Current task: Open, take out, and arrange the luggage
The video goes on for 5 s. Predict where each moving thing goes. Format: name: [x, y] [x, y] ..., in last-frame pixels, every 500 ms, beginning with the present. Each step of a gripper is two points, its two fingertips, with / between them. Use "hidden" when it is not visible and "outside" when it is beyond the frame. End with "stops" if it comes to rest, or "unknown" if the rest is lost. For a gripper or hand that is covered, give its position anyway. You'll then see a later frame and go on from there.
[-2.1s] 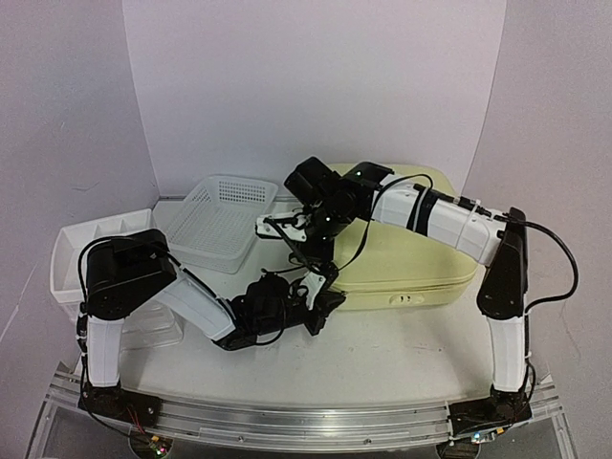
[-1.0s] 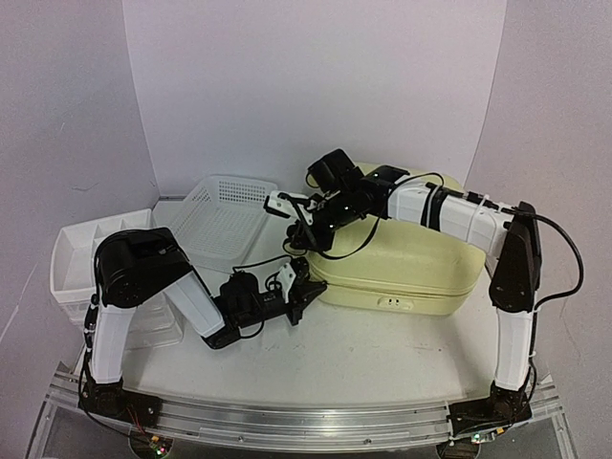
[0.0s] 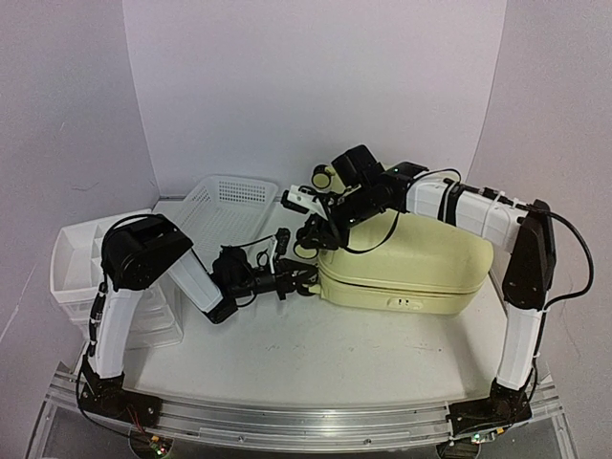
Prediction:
pale yellow suitcase: [402, 241] [405, 241] [404, 240] [405, 240] [407, 241] [413, 244] [419, 250] [425, 256] [430, 263] [434, 264] [436, 265]
robot's left gripper: [314, 267]/[315, 267] [320, 265]/[321, 265] [318, 260]/[318, 260] [319, 260]/[319, 260] [323, 263]/[323, 263] [329, 269]/[329, 269] [335, 260]/[335, 260] [335, 243]/[335, 243] [340, 239]/[340, 239] stops
robot's right gripper: [306, 245]/[309, 229] [313, 246]/[319, 227] [310, 252]/[321, 221] [304, 250]/[310, 229] [309, 254]/[313, 236] [321, 270]/[322, 253] [335, 282]/[334, 264] [361, 299]/[356, 279] [381, 311]/[375, 290] [384, 319]/[379, 297] [385, 316]/[381, 294]

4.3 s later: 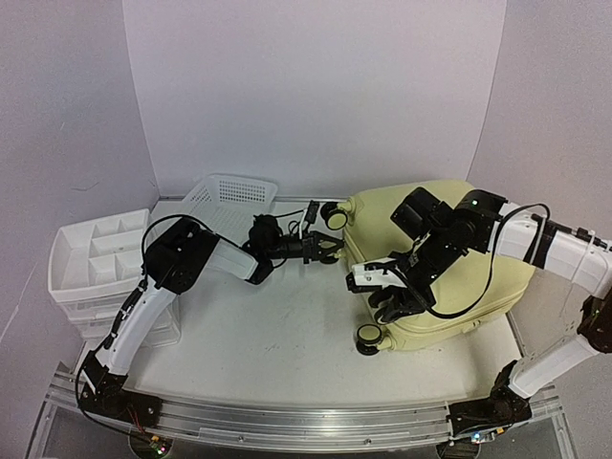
pale yellow suitcase: [433, 264] [435, 265] [437, 265] [441, 268] [448, 268] [449, 265] [438, 264] [430, 262] [430, 258] [429, 254] [427, 250]
robot's left gripper: [341, 242]/[341, 242] [342, 237]/[342, 237] [343, 232]/[344, 232] [320, 215]/[324, 214] [322, 215]/[331, 216] [296, 217]/[304, 224] [317, 283]/[322, 296] [372, 268]/[378, 282] [382, 267]/[384, 271] [377, 241]/[380, 246] [380, 194]/[381, 194]
robot's right gripper: [385, 319]/[379, 298] [385, 317]/[380, 295] [387, 316]/[383, 294] [393, 325]/[388, 303] [385, 313]/[385, 290] [343, 266]/[353, 248] [320, 214]/[334, 202] [319, 210]/[334, 198] [316, 191]/[350, 172] [466, 208]/[502, 178] [502, 256]/[535, 220]

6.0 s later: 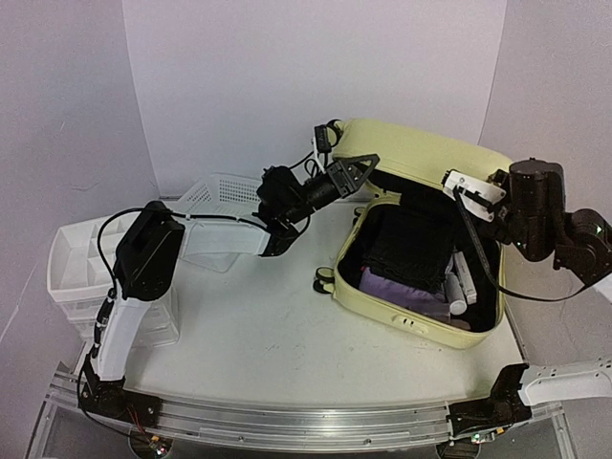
pale yellow suitcase: [421, 232] [403, 220] [402, 227] [408, 240] [408, 239] [407, 239] [407, 239] [406, 237] [404, 233] [404, 229] [405, 226]
folded black jeans: [410, 248] [391, 237] hidden hidden hidden hidden hidden hidden [386, 234] stops
robot's left gripper: [373, 158]/[374, 157] [333, 176]/[338, 175] [318, 255]/[330, 258] [327, 271]/[351, 271] [318, 258]/[341, 259] [317, 240]/[336, 235] [320, 230]/[334, 215] [334, 201]/[338, 188] [338, 147]/[340, 135] [337, 136]/[339, 124] [332, 138]/[334, 126]
robot's right gripper: [480, 203]/[492, 178] [457, 187]/[459, 180] [458, 133]/[458, 132] [452, 139]/[459, 129] [424, 225]/[457, 222] [457, 204]/[483, 223] [471, 228]/[501, 242] [482, 241]/[513, 248] [472, 248]/[486, 214] [392, 289]/[388, 247] [403, 260]/[407, 217]

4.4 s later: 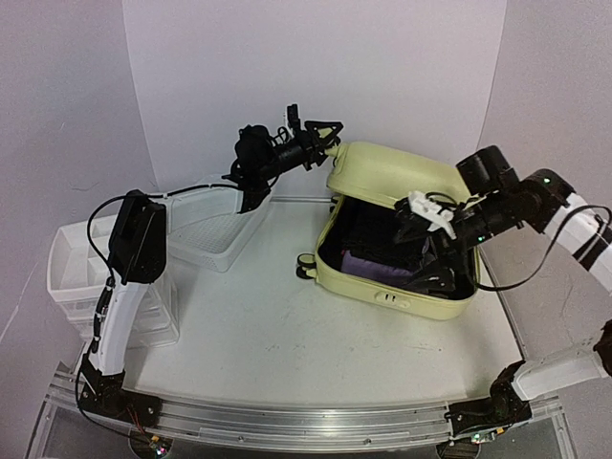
pale yellow suitcase: [404, 229] [404, 228] [406, 217] [406, 211] [406, 208] [406, 209] [404, 213] [395, 225] stops
folded black jeans: [386, 234] [386, 234] [383, 232] [383, 232] [383, 232] [383, 232] [381, 237] [372, 253] [369, 257] [366, 259] [364, 260]
robot's left gripper: [338, 137]/[339, 124] [333, 136]/[335, 123] [299, 164]/[310, 150] [325, 260]/[333, 292] [384, 260]/[380, 300] [403, 286]/[402, 309] [392, 302]/[389, 322] [348, 331]/[337, 351] [348, 337]/[337, 357] [344, 322]/[342, 362] [300, 293]/[337, 294]
robot's right gripper: [404, 285]/[397, 240] [400, 266]/[404, 223] [398, 225]/[407, 183] [398, 205]/[409, 164] [396, 204]/[408, 163] [397, 207]/[409, 167] [401, 210]/[413, 170] [426, 188]/[443, 148] [427, 186]/[448, 148] [420, 188]/[442, 151] [416, 189]/[439, 152]

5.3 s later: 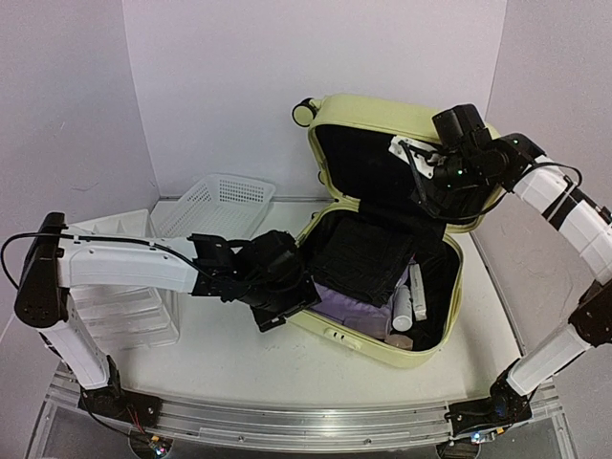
pale yellow suitcase: [390, 229] [390, 232] [402, 236] [424, 242] [444, 248] [453, 250] [461, 251] stops
white perforated basket: [215, 221] [215, 221] [215, 221] [215, 221] [215, 221] [215, 221] [215, 221] [215, 221] [215, 221] [226, 224] [241, 235]
folded black jeans: [363, 260] [363, 260] [385, 254] [405, 259] [421, 263] stops
robot's left gripper: [285, 320]/[319, 301] [295, 319]/[310, 308] [300, 299]/[312, 297] [317, 263]/[326, 266] [324, 247]/[331, 251] [328, 239]/[336, 244] [323, 236]/[346, 258] [254, 199]/[283, 216] [235, 236]/[252, 248] [239, 249]/[242, 252] [241, 255]/[243, 258]
robot's right gripper: [414, 199]/[436, 162] [417, 207]/[438, 169] [426, 216]/[449, 180] [451, 207]/[481, 174] [490, 190]/[523, 163] [515, 186]/[552, 165] [462, 208]/[495, 197] [457, 238]/[485, 233] [461, 243]/[491, 245] [458, 251]/[489, 252] [444, 256]/[476, 258]

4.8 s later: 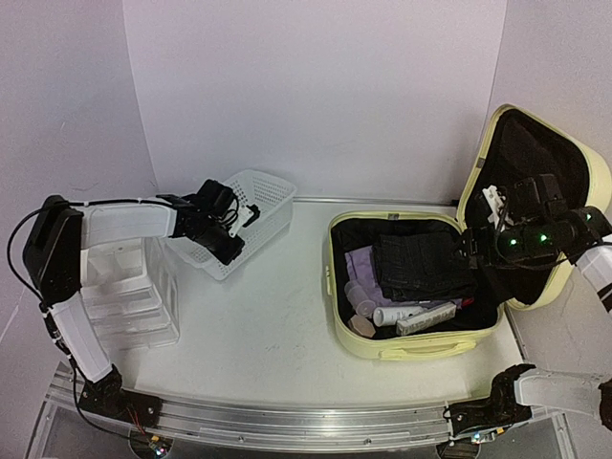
white perforated basket: [232, 224] [252, 249] [256, 269] [251, 274] stops
folded black jeans: [425, 266] [425, 266] [425, 266] [425, 266] [425, 266] [425, 266] [425, 266] [425, 266] [426, 266] [433, 265] [441, 265]
robot's left gripper: [237, 250]/[239, 253] [238, 281]/[239, 285] [223, 292]/[223, 307] [232, 265]/[232, 312] [248, 212]/[264, 242] [203, 201]/[229, 213] [207, 206]/[232, 219] [207, 207]/[232, 220] [208, 215]/[233, 228] [215, 217]/[242, 225] [251, 225]/[278, 215]
robot's right gripper: [450, 254]/[482, 256] [440, 255]/[470, 257] [437, 254]/[468, 257] [434, 252]/[466, 261] [380, 264]/[419, 257] [375, 277]/[403, 261] [377, 275]/[397, 263] [380, 276]/[397, 266] [386, 273]/[391, 270] [395, 262]/[398, 261] [409, 256]/[412, 257]

